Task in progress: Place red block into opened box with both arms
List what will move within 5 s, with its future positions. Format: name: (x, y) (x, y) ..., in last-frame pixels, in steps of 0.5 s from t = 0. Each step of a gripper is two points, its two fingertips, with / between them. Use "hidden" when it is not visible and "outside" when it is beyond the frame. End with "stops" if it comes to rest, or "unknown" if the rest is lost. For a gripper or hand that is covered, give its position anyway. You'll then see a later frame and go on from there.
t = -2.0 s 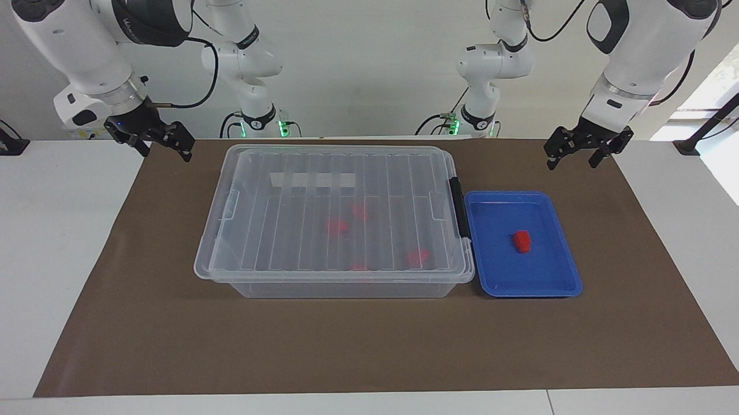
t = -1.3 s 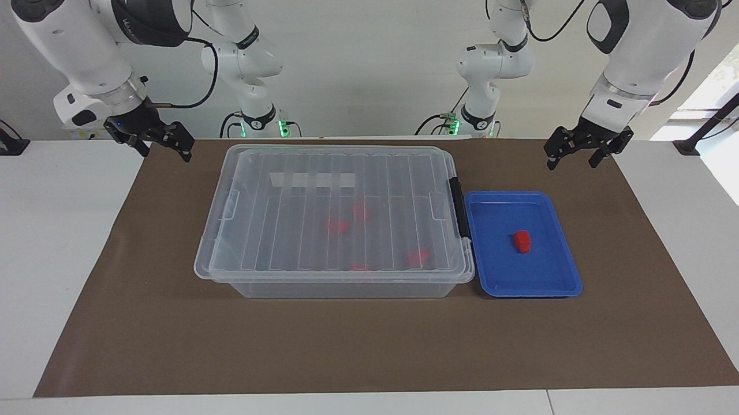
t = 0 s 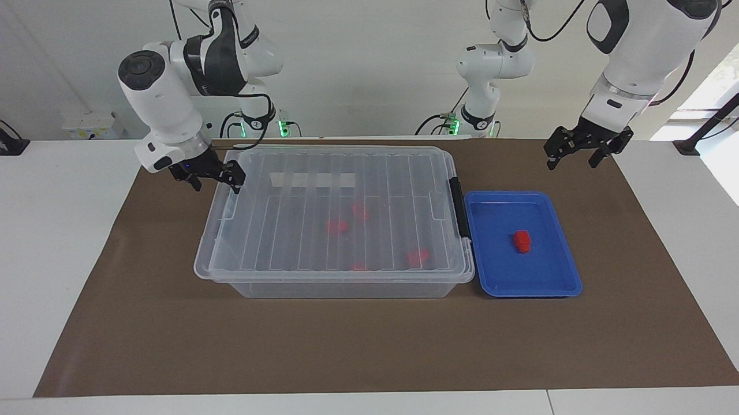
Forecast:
clear plastic lid: (336, 211) (336, 211) (336, 211) (325, 211) (312, 211) (288, 210) (272, 209) (262, 208) (251, 207) (244, 207) (244, 207)
red block: (522, 241) (522, 241) (522, 241) (522, 241) (522, 241) (522, 241) (522, 241) (522, 241) (528, 234) (523, 211) (482, 191)
robot's left gripper: (554, 167)/(594, 164) (554, 167)/(594, 164) (554, 166)/(594, 164) (554, 166)/(594, 164) (554, 168)/(593, 165) (539, 195)/(574, 193) (516, 226)/(546, 223) (511, 242)/(537, 239) (518, 237)/(528, 235) (535, 206)/(547, 204) (471, 190)/(483, 188)
robot's right gripper: (200, 188)/(236, 191) (202, 193)/(237, 196) (196, 193)/(231, 196) (182, 192)/(217, 195) (170, 192)/(205, 194) (145, 190)/(181, 190) (129, 187)/(165, 187) (119, 188)/(156, 186) (109, 186)/(146, 183) (101, 184)/(138, 182) (95, 182)/(134, 179)

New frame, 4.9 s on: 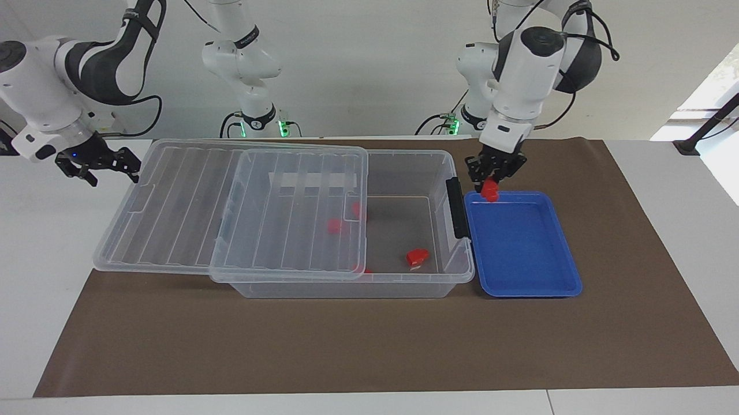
clear plastic lid: (244, 207) (244, 207) (244, 207) (244, 207) (244, 207) (244, 207) (244, 207) (245, 208) (252, 209) (274, 211) (294, 211)
red block: (490, 190) (423, 193) (405, 210) (403, 218) stops
robot's left gripper: (481, 191)/(493, 189) (411, 194)/(423, 192) (396, 213)/(407, 211) (391, 222)/(411, 217) (403, 192)/(433, 184) (466, 176)/(499, 169) (542, 173)/(578, 167) (572, 159)/(609, 153) (561, 155)/(599, 149) (558, 154)/(595, 149) (554, 154)/(592, 149)
robot's right gripper: (96, 183)/(134, 180) (117, 167)/(159, 165) (136, 150)/(176, 150) (137, 152)/(177, 154) (139, 152)/(179, 154) (110, 168)/(147, 167) (104, 181)/(106, 181) (116, 193)/(116, 193) (131, 198)/(132, 198) (154, 203)/(154, 203) (175, 208)/(176, 208)

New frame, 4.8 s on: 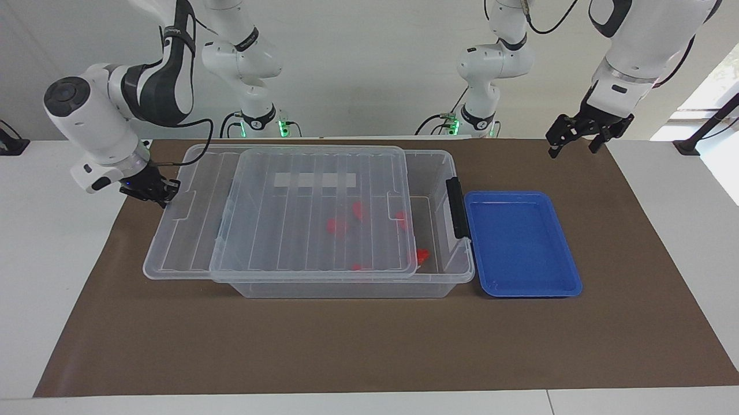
clear plastic lid: (286, 211) (303, 212) (317, 212) (323, 212) (328, 212) (336, 212) stops
robot's right gripper: (165, 205)/(166, 205) (184, 209)/(185, 209) (198, 210)/(198, 210) (201, 211)/(201, 211) (207, 210)/(207, 210) (211, 210)/(212, 210) (177, 175)/(180, 176) (149, 148)/(183, 153) (137, 150)/(177, 156) stops

